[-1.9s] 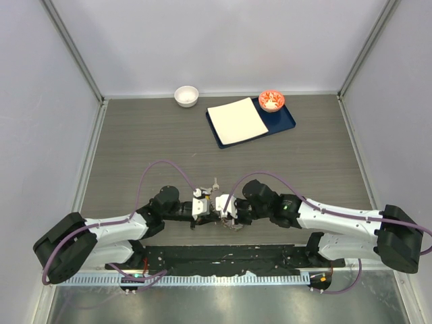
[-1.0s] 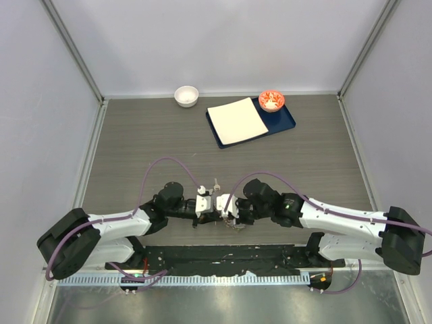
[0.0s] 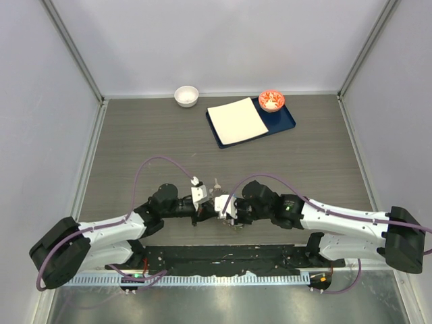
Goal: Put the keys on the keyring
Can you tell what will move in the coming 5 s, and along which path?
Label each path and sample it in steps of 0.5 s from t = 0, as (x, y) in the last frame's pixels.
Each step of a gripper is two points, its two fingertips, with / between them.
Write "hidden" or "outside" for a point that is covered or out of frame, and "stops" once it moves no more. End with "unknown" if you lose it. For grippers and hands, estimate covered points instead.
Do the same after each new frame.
robot's left gripper: (220, 212)/(220, 212) (218, 209)/(218, 209) (213, 199)/(216, 208) (220, 206)/(222, 214) (222, 212)/(222, 217) (222, 213)/(222, 213) (216, 205)/(216, 205) (213, 203)/(213, 203) stops
robot's right gripper: (227, 215)/(227, 215) (226, 214)/(226, 214) (227, 211)/(227, 211) (227, 211)/(227, 211) (227, 211)/(227, 211) (228, 212)/(228, 212) (226, 210)/(226, 210) (224, 212)/(224, 210) (219, 205)/(220, 199) (216, 207)/(217, 202) (217, 204)/(217, 204)

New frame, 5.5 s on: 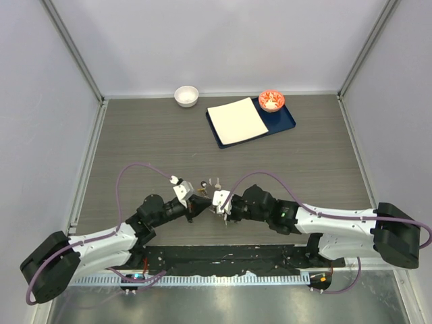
robot's left gripper: (212, 200)/(212, 200) (208, 193)/(213, 202) (221, 203)/(223, 211) (224, 206)/(225, 211) (223, 204)/(223, 204) (218, 200)/(218, 200) (217, 199)/(218, 199) (214, 196)/(217, 204) (221, 199)/(223, 207) (222, 205)/(223, 210) (224, 208)/(224, 208)
robot's right gripper: (216, 206)/(216, 206) (225, 206)/(225, 206) (227, 206)/(227, 206) (227, 206)/(227, 206) (227, 205)/(227, 205) (225, 204)/(225, 204) (223, 205)/(223, 205) (227, 206)/(227, 206) stops

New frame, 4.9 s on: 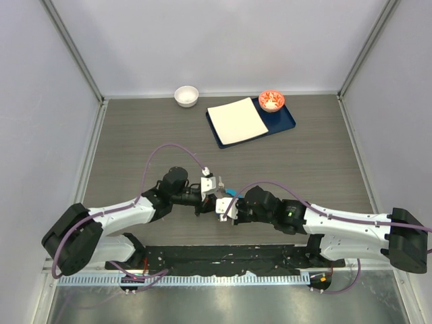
robot's left gripper: (224, 207)/(224, 208) (219, 203)/(219, 203) (217, 202)/(217, 202) (217, 200)/(217, 200) (218, 193)/(218, 193) (209, 188)/(213, 195) (216, 198)/(219, 204) (219, 203)/(220, 208) (219, 206)/(220, 209) (219, 204)/(219, 204) (216, 202)/(216, 202)
robot's right gripper: (228, 207)/(228, 207) (225, 205)/(225, 205) (223, 206)/(223, 206) (221, 207)/(221, 207) (219, 203)/(219, 203) (224, 201)/(224, 201) stops

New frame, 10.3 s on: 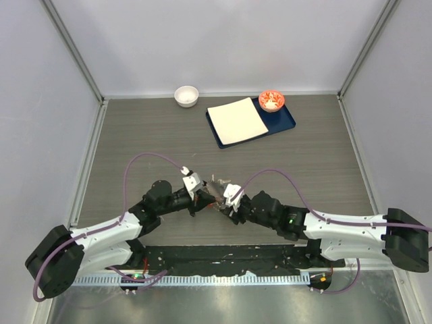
keyring with blue handle and tagged keys: (217, 194) (215, 193) (208, 192) (205, 191) (204, 191) (205, 190) (206, 190) (206, 190) (208, 192) (211, 194) (213, 197)
robot's left gripper: (215, 199)/(215, 199) (215, 200)/(215, 200) (207, 183)/(214, 193) (206, 183)/(214, 192) (208, 184)/(215, 190) (212, 192)/(217, 195) (214, 195)/(216, 196) (213, 194)/(215, 195) (214, 195)/(215, 195) (212, 199)/(212, 199) (212, 199)/(212, 199)
robot's right gripper: (220, 210)/(225, 200) (222, 211)/(223, 209) (222, 204)/(222, 204) (221, 205)/(221, 205) (220, 205)/(220, 205) (220, 205)/(220, 204) (220, 205)/(221, 204) (220, 205)/(221, 204) (221, 205)/(221, 204) (222, 207)/(224, 202) (220, 203)/(225, 195)

